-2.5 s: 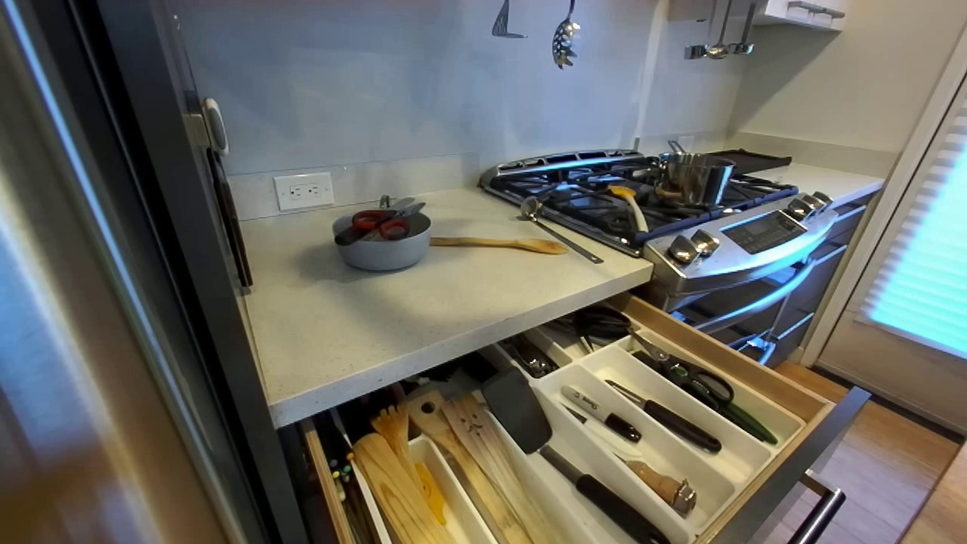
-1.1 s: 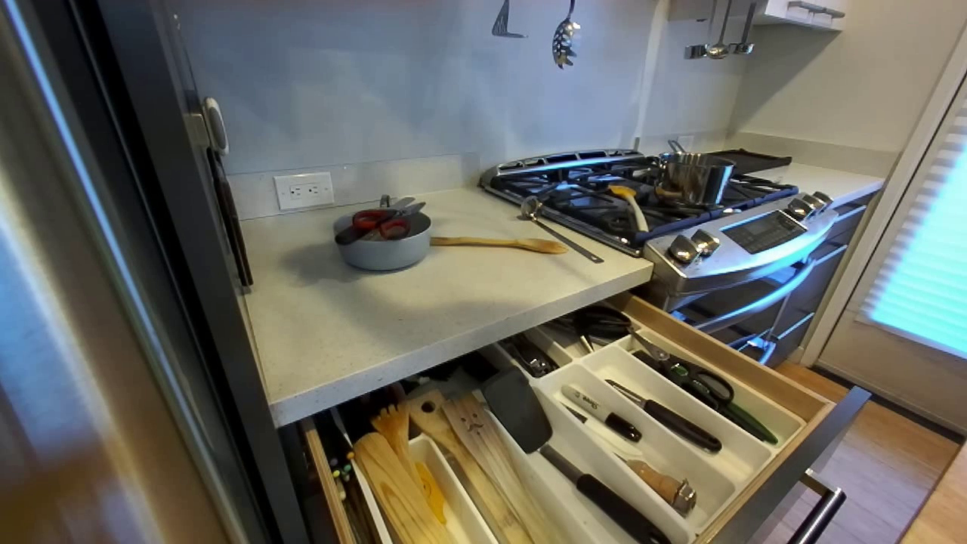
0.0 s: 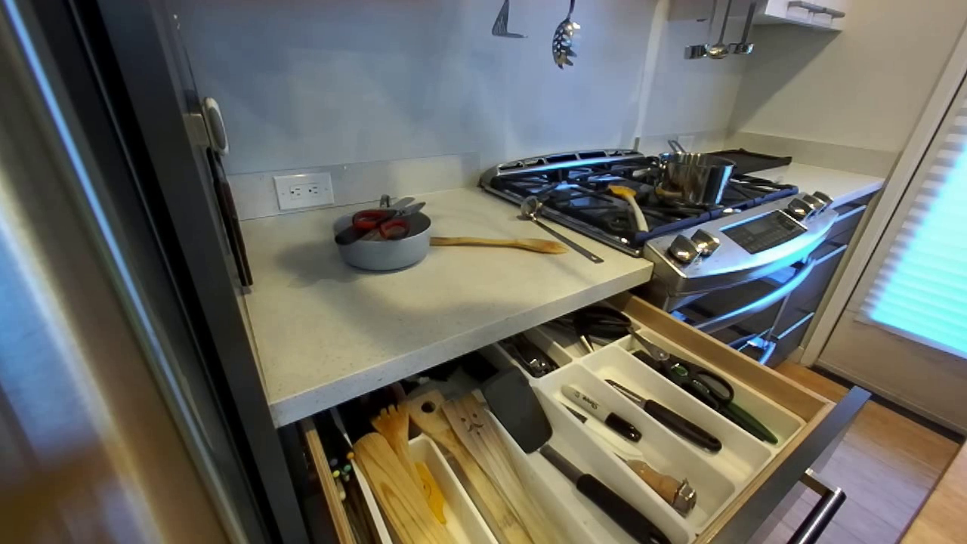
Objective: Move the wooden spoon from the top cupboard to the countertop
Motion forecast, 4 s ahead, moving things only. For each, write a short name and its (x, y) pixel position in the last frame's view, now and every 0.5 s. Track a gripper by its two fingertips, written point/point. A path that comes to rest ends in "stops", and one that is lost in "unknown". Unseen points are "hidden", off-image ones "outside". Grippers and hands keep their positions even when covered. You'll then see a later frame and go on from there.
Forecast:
slotted wooden spoon: hidden hidden hidden hidden (445, 40) (515, 171) (541, 253) (545, 204) (524, 159)
gripper: outside outside outside outside (534, 18)/(510, 7) (568, 184)/(547, 183) (584, 262)/(564, 262) (581, 206)/(562, 204) (565, 135)/(549, 137)

